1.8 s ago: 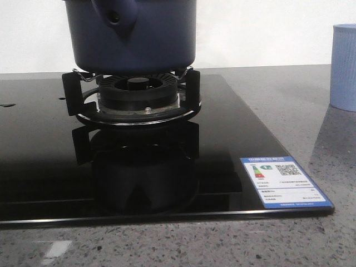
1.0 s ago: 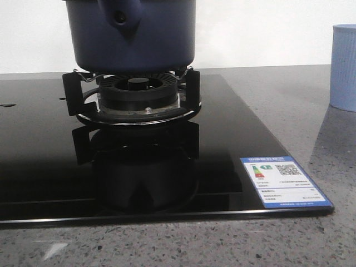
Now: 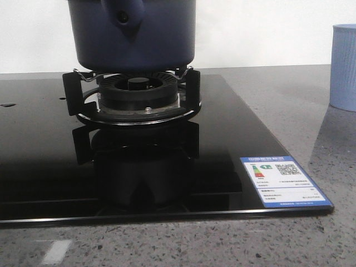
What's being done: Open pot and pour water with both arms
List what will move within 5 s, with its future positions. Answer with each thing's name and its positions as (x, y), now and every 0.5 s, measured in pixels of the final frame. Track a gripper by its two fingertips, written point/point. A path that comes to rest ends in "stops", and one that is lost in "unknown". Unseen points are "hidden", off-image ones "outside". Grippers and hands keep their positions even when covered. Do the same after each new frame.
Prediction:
right gripper: outside outside outside outside outside outside (349, 53)/(355, 51) (345, 56)/(355, 54) (337, 49)/(354, 47) (323, 59)/(352, 54) (318, 66)/(349, 60)

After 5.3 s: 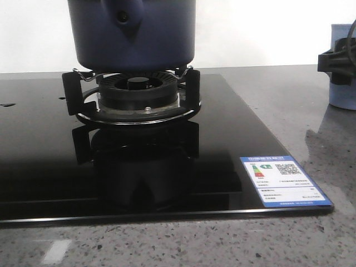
light blue ribbed cup: (343, 67) (346, 36) (332, 2) hidden hidden hidden hidden hidden hidden hidden hidden
right gripper: (319, 63)/(348, 58) (324, 29)/(352, 26) outside outside outside outside outside outside outside outside outside

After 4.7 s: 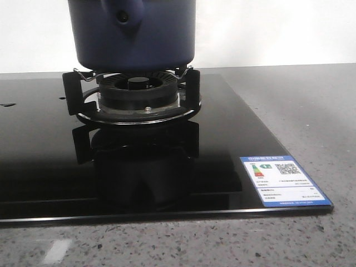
light blue ribbed cup: hidden hidden (349, 51) (345, 69) stops
right gripper: outside outside (337, 43)/(355, 36) (334, 25)/(354, 19) outside outside outside outside outside outside outside

